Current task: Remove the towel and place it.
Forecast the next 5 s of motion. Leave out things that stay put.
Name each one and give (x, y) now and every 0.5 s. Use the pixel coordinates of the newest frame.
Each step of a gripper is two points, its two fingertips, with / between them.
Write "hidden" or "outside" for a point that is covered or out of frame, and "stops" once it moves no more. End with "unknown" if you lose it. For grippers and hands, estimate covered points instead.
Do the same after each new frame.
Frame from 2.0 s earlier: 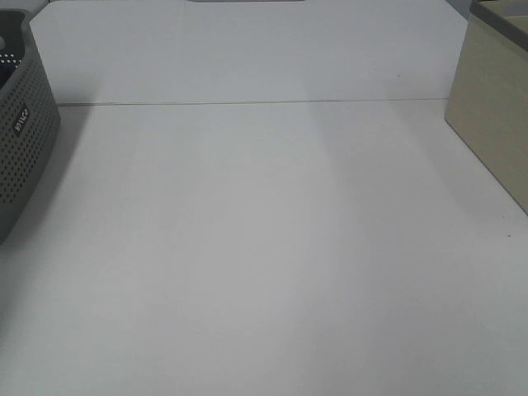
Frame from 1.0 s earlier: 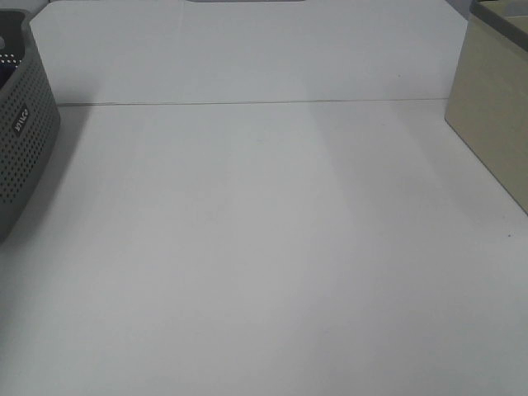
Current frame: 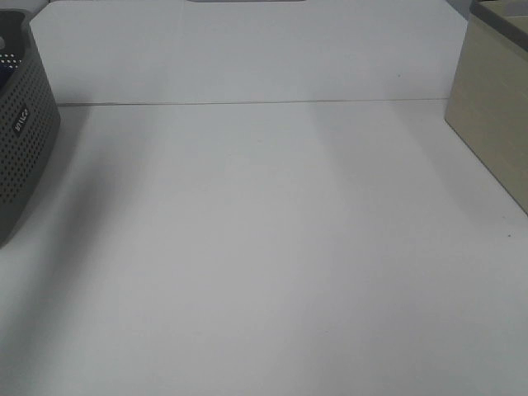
blue towel: (5, 74) (36, 70) (67, 65) (93, 62) (98, 69) (99, 69) (98, 70) (102, 71) (119, 62) (168, 57) (273, 97)
right gripper: outside outside outside (379, 150)/(420, 113) (293, 111)/(315, 77) (190, 87)/(213, 53) (136, 109)/(164, 77) (153, 113)/(158, 106) (202, 82)/(206, 77) (276, 35)/(280, 31) outside

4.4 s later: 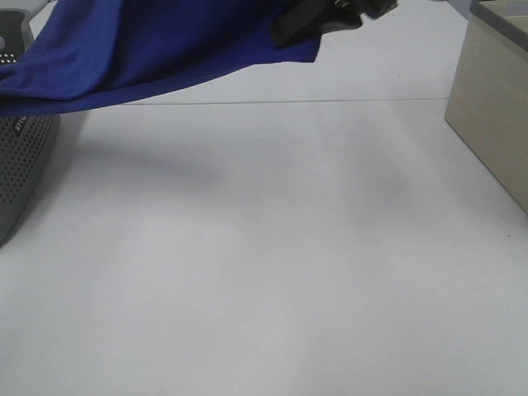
blue towel: (144, 48) (260, 96) (303, 86) (302, 71) (269, 73) (257, 63) (250, 64) (243, 65) (239, 66) (252, 68) (250, 74)

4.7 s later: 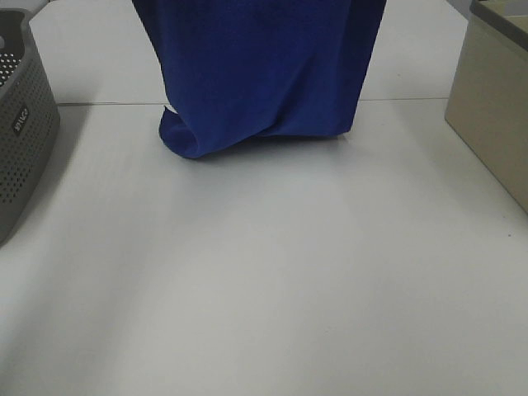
blue towel: (257, 68) (244, 78) (230, 88) (242, 104) (256, 159) (255, 235) (260, 259) (264, 282) stops
left gripper: outside outside outside outside (21, 148)/(27, 144) (35, 264)/(41, 259) outside outside outside outside outside
right gripper: outside outside (408, 5)/(413, 5) (431, 46)/(438, 48) (449, 151)/(455, 154) (455, 252)/(462, 254) outside outside outside outside outside

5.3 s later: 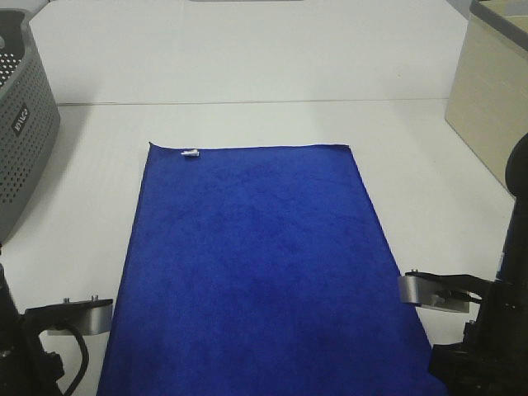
left gripper: outside outside (99, 274)/(154, 290) (90, 190)/(144, 197) (100, 159)/(148, 161) (109, 141)/(151, 139) (112, 151)/(152, 145) (112, 163)/(151, 155) (116, 163)/(155, 156) (142, 164)/(182, 161) (162, 166)/(202, 164)
right gripper: outside outside (377, 233)/(431, 241) (392, 149)/(442, 165) (382, 118)/(427, 132) (370, 112)/(410, 123) (359, 134)/(396, 144) (354, 149)/(390, 160) (350, 153)/(386, 162) (327, 155)/(363, 160) (305, 157)/(342, 157)

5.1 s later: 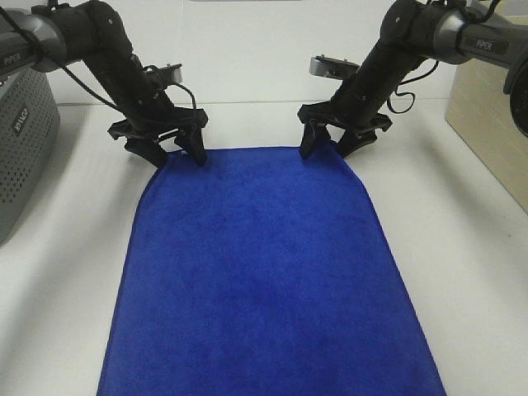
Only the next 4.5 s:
blue towel: (262, 284) (262, 284) (264, 282) (264, 270) (265, 257) (262, 251) (262, 248) (262, 251) (262, 255) (262, 257)
left gripper: (162, 166)/(202, 164) (180, 163)/(191, 164) (185, 157)/(190, 157) (194, 119)/(199, 117) (204, 82)/(209, 78) (205, 77)/(210, 72) (205, 75)/(210, 71) (206, 86)/(211, 82) (206, 88)/(211, 84) (207, 100)/(212, 96)
right gripper: (304, 157)/(341, 156) (322, 156)/(329, 153) (324, 152)/(329, 149) (313, 115)/(317, 116) (301, 78)/(304, 82) (302, 70)/(304, 75) (302, 65)/(304, 70) (302, 70)/(304, 75) (300, 86)/(303, 91) (299, 87)/(302, 92)

